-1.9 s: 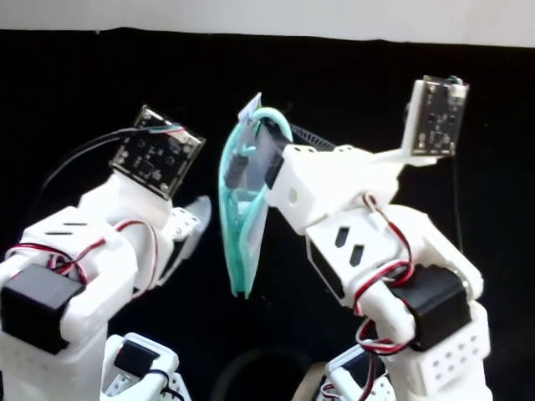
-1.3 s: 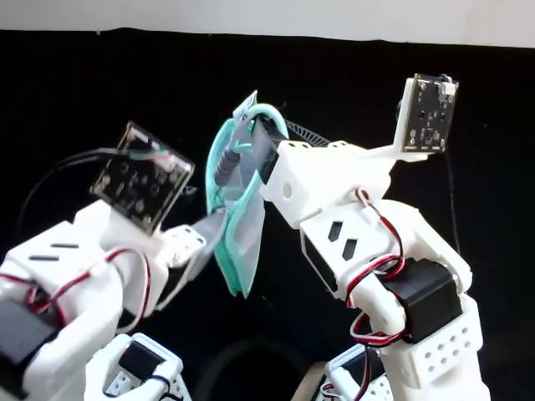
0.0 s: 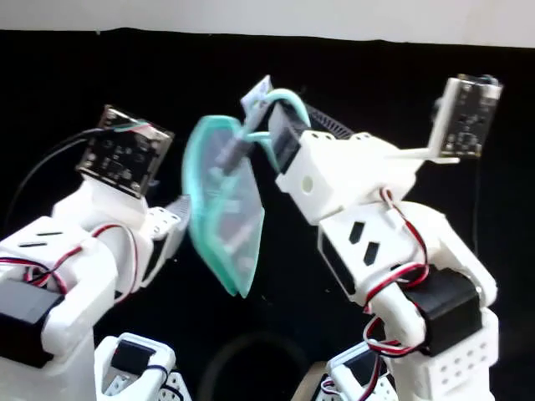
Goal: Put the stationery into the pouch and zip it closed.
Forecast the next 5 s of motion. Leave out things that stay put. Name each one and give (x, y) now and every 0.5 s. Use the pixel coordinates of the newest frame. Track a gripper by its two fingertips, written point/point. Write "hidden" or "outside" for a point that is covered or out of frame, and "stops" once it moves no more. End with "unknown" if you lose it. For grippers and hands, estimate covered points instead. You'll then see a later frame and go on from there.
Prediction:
clear zip pouch with mint trim: (225, 205) (249, 203) (252, 203) (250, 203) (252, 203) (250, 203) (248, 203) (245, 203) (244, 203) (241, 199) (239, 198)
left gripper: (189, 196)/(159, 182) (209, 201)/(177, 186) (214, 208)/(185, 193) (232, 221)/(204, 204) (242, 230)/(216, 210) (250, 237)/(218, 212) (259, 239)/(218, 209) (258, 229)/(219, 203) (257, 229)/(220, 203) (239, 214)/(226, 205) (232, 214)/(226, 209)

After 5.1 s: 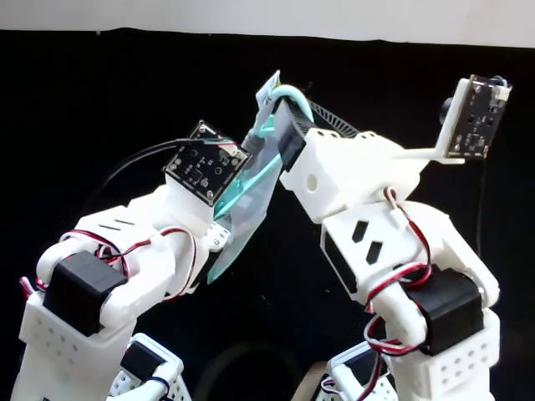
clear zip pouch with mint trim: (238, 198) (242, 196) (243, 196) (249, 197) (258, 201) (265, 205) (262, 204) (240, 191) (167, 141) (154, 141) (177, 151)
left gripper: (231, 215)/(226, 210) (231, 215)/(226, 210) (232, 218)/(227, 213) (233, 220)/(228, 215) (236, 222)/(231, 217) (238, 224)/(233, 219) (236, 223)/(230, 218) (217, 207)/(211, 203) (158, 148)/(150, 145) (152, 144)/(144, 141) (198, 162)/(192, 158)
right gripper: (283, 99)/(290, 96) (322, 88)/(329, 85) (355, 83)/(362, 81) (391, 73)/(399, 71) (430, 70)/(438, 69) (453, 84)/(461, 82) (392, 126)/(399, 123) (308, 176)/(314, 172) (318, 201)/(331, 198) (319, 209)/(332, 206) (319, 209)/(332, 206)

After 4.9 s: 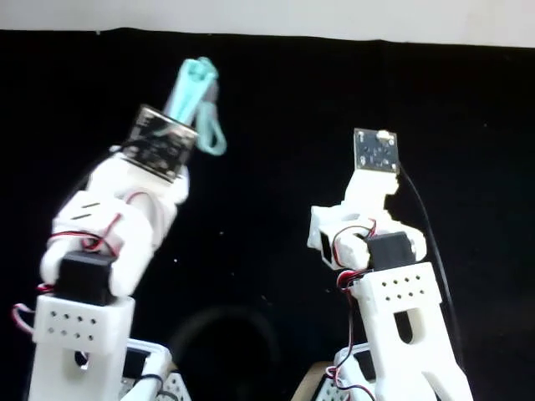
clear zip pouch with mint trim: (167, 145) (199, 170) (204, 187) (209, 198) stops
left gripper: (181, 156)/(174, 153) (243, 185)/(237, 180) (262, 209)/(251, 201) (248, 197)/(231, 186) (192, 154)/(176, 148) (125, 164)/(114, 162) (96, 199)/(89, 199) (125, 210)/(119, 210) (137, 242)/(131, 242) (142, 272)/(135, 272) (142, 272)/(135, 272)
right gripper: (319, 209)/(332, 206) (319, 209)/(332, 206) (319, 209)/(332, 206) (319, 203)/(330, 200) (333, 191)/(341, 189) (356, 201)/(362, 199) (352, 225)/(358, 223) (342, 231)/(347, 229) (338, 253)/(344, 251) (337, 281)/(343, 279) (337, 281)/(343, 279)

